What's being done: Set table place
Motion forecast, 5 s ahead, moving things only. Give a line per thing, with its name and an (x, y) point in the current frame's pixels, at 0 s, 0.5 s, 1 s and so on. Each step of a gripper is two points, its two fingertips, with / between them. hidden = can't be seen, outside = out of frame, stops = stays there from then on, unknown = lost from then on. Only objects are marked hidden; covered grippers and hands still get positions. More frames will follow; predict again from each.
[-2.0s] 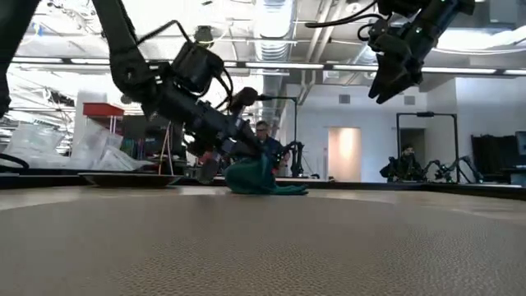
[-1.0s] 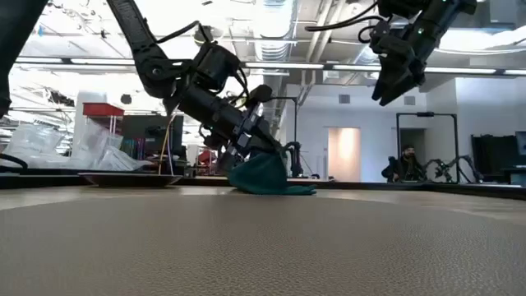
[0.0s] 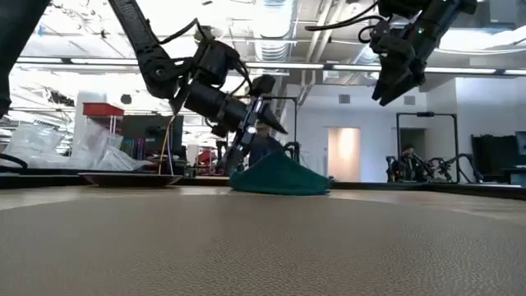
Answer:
green cloth napkin: (279, 177) (279, 177) (279, 177) (279, 177) (279, 177) (280, 179) (278, 180) (263, 178) (247, 177) (235, 176) (235, 176)
left gripper: (265, 166)/(288, 134) (266, 166)/(284, 152) (284, 168)/(288, 161) (294, 174)/(289, 170) (275, 185)/(280, 177) (286, 173)/(289, 169) (282, 189)/(289, 185) (255, 174)/(260, 171) (228, 159)/(232, 156) (207, 148)/(209, 145) (208, 154)/(211, 152)
right gripper: (373, 99)/(381, 105) (350, 100)/(360, 106) (354, 106)/(364, 111) (359, 111)/(368, 116) (361, 112)/(370, 117) (364, 114)/(373, 119) (362, 116)/(370, 122) (336, 123)/(345, 132) (311, 129)/(319, 142) (289, 135)/(296, 150) (280, 142)/(286, 154)

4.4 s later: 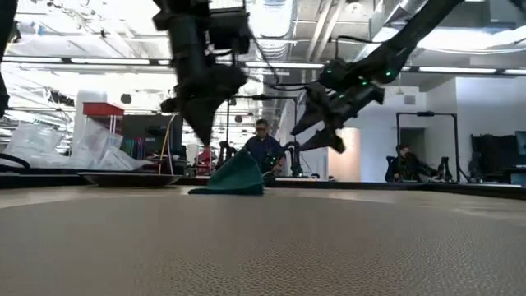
left gripper: (206, 146)/(209, 144) (207, 153)/(210, 151) (209, 159)/(212, 157) (210, 165)/(213, 163) (208, 165)/(212, 163) (208, 165)/(211, 164) (208, 165)/(211, 164) (208, 165)/(211, 164) (209, 165)/(213, 163) (238, 163)/(242, 159) (245, 183)/(248, 179)
right gripper: (291, 134)/(298, 150) (282, 141)/(288, 153) (273, 148)/(278, 156) (267, 153)/(271, 159) (263, 158)/(268, 166) (256, 158)/(260, 166) (253, 165)/(261, 177) (254, 170)/(261, 180) (257, 172)/(263, 179) (258, 164)/(262, 169) (262, 166)/(265, 170)

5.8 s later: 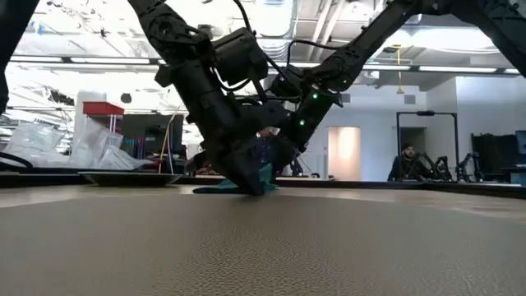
green cloth napkin: (243, 181) (260, 179) (260, 179) (266, 180) (269, 182) (271, 185) stops
left gripper: (260, 196)/(264, 193) (258, 197)/(262, 194) (263, 160)/(267, 156) (258, 181)/(262, 177) (257, 190)/(262, 187) (259, 192)/(263, 189) (261, 193)/(265, 191) (261, 193)/(265, 191) (256, 163)/(261, 161) (251, 144)/(255, 141) (239, 171)/(247, 165)
right gripper: (269, 167)/(272, 170) (275, 160)/(278, 164) (270, 163)/(274, 166) (279, 162)/(283, 166) (285, 161)/(289, 165) (288, 160)/(293, 164) (291, 161)/(296, 165) (293, 168)/(298, 171) (304, 159)/(308, 162) (313, 144)/(317, 149) (317, 110)/(320, 117)

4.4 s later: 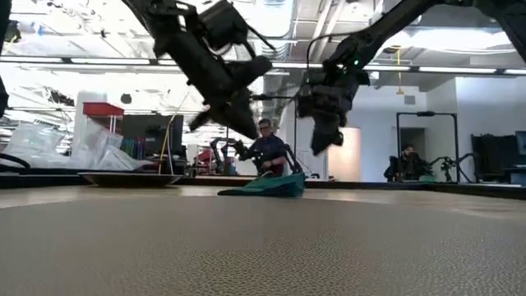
green cloth napkin: (270, 187) (270, 187) (270, 187) (270, 187) (271, 187) (275, 187) (282, 153) (259, 141) (201, 172) (104, 182) (62, 182)
left gripper: (253, 139)/(257, 136) (241, 165)/(248, 161) (232, 182)/(245, 174) (224, 192)/(244, 180) (227, 194)/(241, 181) (234, 194)/(238, 190) (265, 117)/(269, 113) (233, 101)/(238, 98) (148, 138)/(154, 135) (45, 156)/(52, 154) (12, 156)/(15, 155)
right gripper: (312, 151)/(316, 155) (316, 117)/(319, 123) (321, 97)/(324, 104) (326, 86)/(330, 93) (327, 84)/(331, 91) (327, 84)/(331, 91) (330, 86)/(334, 93) (332, 84)/(335, 91) (330, 80)/(333, 89) stops

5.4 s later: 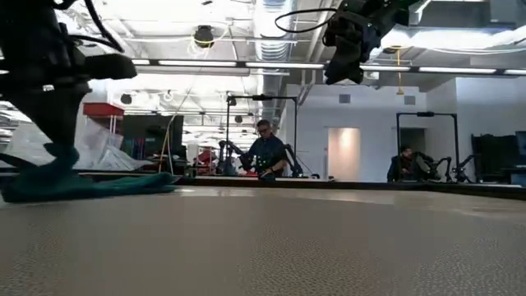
green cloth napkin: (76, 182) (58, 183) (59, 190) stops
round grey leather placemat: (263, 245) (263, 245) (263, 245) (263, 245) (263, 245) (263, 245) (264, 243) (267, 229) (273, 215) (276, 210) (277, 210)
left gripper: (62, 150)/(70, 149) (8, 158)/(18, 156) (0, 160)/(0, 156) (62, 153)/(81, 149) (100, 148)/(123, 143) (108, 142)/(128, 138) (108, 139)/(127, 136) (108, 139)/(127, 136) (109, 138)/(129, 133) (93, 145)/(108, 139) (63, 169)/(71, 167)
right gripper: (325, 76)/(327, 84) (324, 75)/(326, 83) (323, 74)/(325, 82) (316, 82)/(323, 88) (309, 115)/(316, 121) (303, 174)/(308, 177) (300, 197)/(305, 199) (300, 196)/(305, 197) (306, 190)/(310, 190) (314, 154)/(318, 155) (331, 88)/(334, 90)

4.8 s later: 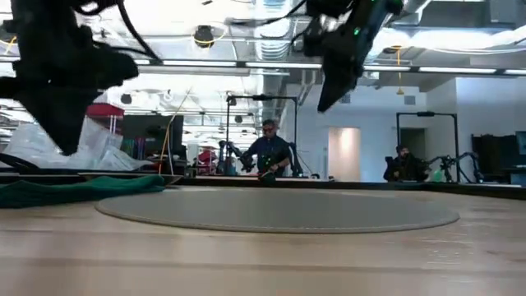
round grey leather placemat: (277, 210) (277, 210) (278, 210) (290, 211) stops
left gripper: (67, 156)/(74, 153) (57, 189)/(66, 187) (86, 191)/(95, 189) (78, 158)/(86, 156) outside outside outside outside outside outside outside
right gripper: (318, 110)/(322, 112) (349, 55)/(353, 57) (372, 48)/(376, 49) (372, 48)/(376, 49) (370, 49)/(374, 52) (368, 44)/(373, 53) (364, 35)/(369, 47) stops

